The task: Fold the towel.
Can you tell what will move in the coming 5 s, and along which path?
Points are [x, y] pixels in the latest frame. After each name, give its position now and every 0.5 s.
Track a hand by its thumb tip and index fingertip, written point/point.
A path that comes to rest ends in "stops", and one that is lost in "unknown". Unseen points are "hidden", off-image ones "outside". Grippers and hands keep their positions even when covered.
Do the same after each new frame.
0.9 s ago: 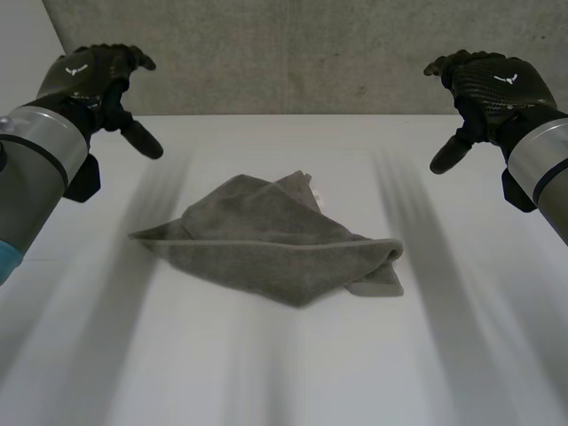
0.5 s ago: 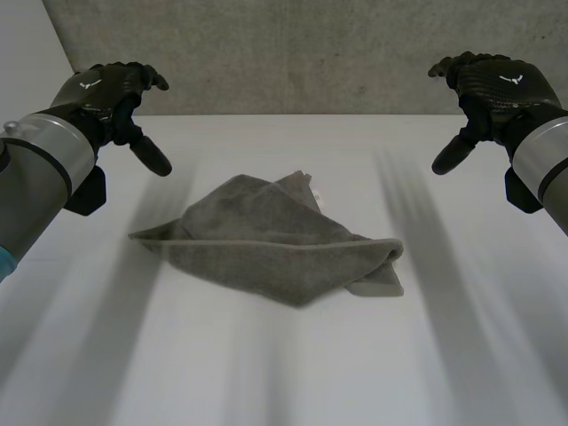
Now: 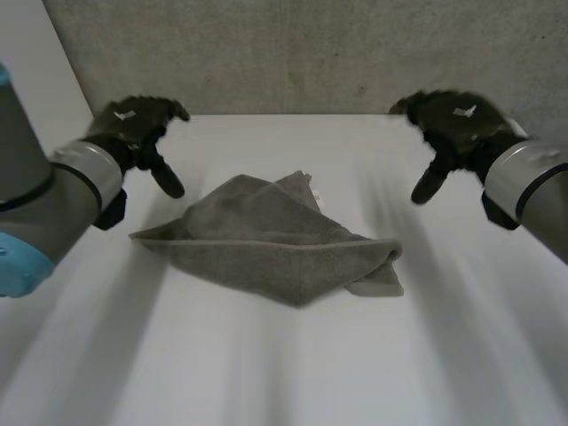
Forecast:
gray towel: [273, 240] [273, 240] [277, 241] [276, 170] [279, 124] [294, 212] [298, 206] [300, 203] [300, 219] [295, 247] [288, 244]
left robot hand: [178, 193]/[187, 119] [185, 264]/[203, 226] [180, 228]/[195, 200] [151, 142]/[167, 125] [135, 138]/[153, 122] [166, 275]/[180, 248] [144, 254]/[159, 219] [109, 205]/[125, 164] [101, 190]/[116, 152] [129, 221]/[144, 185] [143, 227]/[159, 171]
right robot hand: [417, 199]/[390, 112] [389, 287]/[366, 238] [393, 240]/[367, 208] [407, 159]/[381, 133] [425, 158]/[401, 125] [441, 264]/[417, 235] [474, 233]/[451, 208] [506, 193]/[479, 168] [507, 186]/[475, 161] [463, 213]/[430, 183] [435, 204]/[402, 156]

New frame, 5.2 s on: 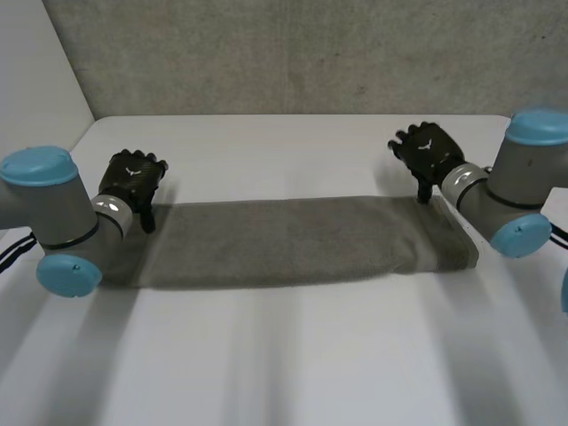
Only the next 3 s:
gray towel: [286, 242] [286, 242] [286, 242] [346, 245] [324, 242] [300, 252] [302, 250]
left robot hand: [149, 230]/[165, 166] [141, 235]/[149, 156] [156, 256]/[160, 179] [155, 258]/[159, 181] [155, 258]/[159, 181] [176, 263]/[185, 186] [247, 302]/[267, 225]
right robot hand: [423, 201]/[390, 145] [462, 256]/[430, 187] [461, 274]/[434, 242] [539, 207]/[518, 181] [347, 196]/[308, 149] [344, 256]/[299, 192] [406, 291]/[375, 255]

